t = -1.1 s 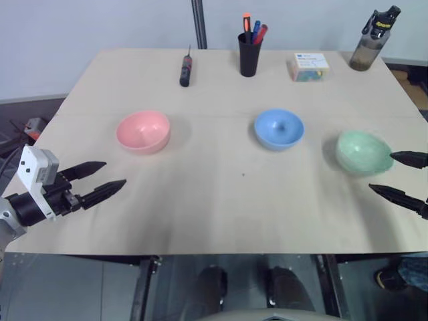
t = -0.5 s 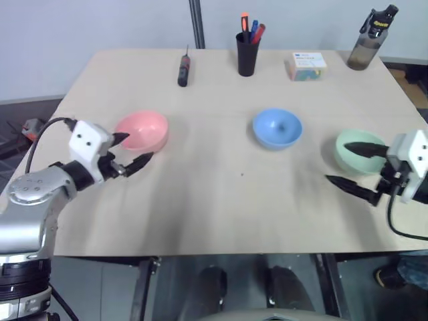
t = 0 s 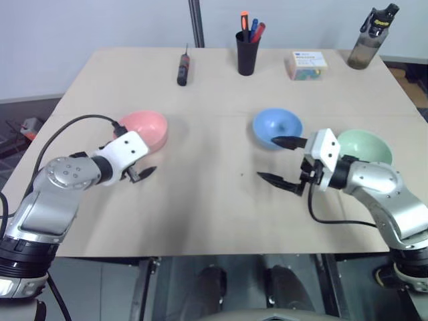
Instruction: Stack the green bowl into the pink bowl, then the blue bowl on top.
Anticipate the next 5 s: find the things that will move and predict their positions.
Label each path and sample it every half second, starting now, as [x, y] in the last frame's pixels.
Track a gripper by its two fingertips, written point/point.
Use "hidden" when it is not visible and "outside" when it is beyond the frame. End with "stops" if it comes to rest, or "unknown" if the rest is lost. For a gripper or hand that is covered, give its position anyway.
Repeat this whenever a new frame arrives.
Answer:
pink bowl: [142, 132] [132, 129] [233, 162] [255, 171] stops
green bowl: [363, 152] [363, 152] [363, 152] [363, 152] [363, 150] [345, 142] [266, 149] [254, 171] stops
blue bowl: [278, 128] [278, 128] [278, 128] [278, 128] [278, 128] [278, 128] [278, 128] [278, 128] [279, 126] [282, 121] [274, 128]
left gripper: [136, 148]/[157, 167] [136, 150]/[141, 156] [222, 184]/[224, 189] [228, 160]/[225, 196] [196, 136]/[209, 166] [193, 131]/[205, 162] [196, 145]/[201, 180] [197, 150]/[202, 185] [194, 152]/[200, 187] [189, 152]/[197, 187] [186, 152]/[195, 186]
right gripper: [271, 140]/[256, 173] [256, 142]/[243, 175] [283, 151]/[264, 179] [310, 146]/[288, 172] [347, 145]/[327, 157] [324, 151]/[318, 155] [254, 161]/[248, 173] [269, 138]/[262, 161] [283, 125]/[276, 144] [273, 140]/[269, 146] [274, 135]/[265, 151]

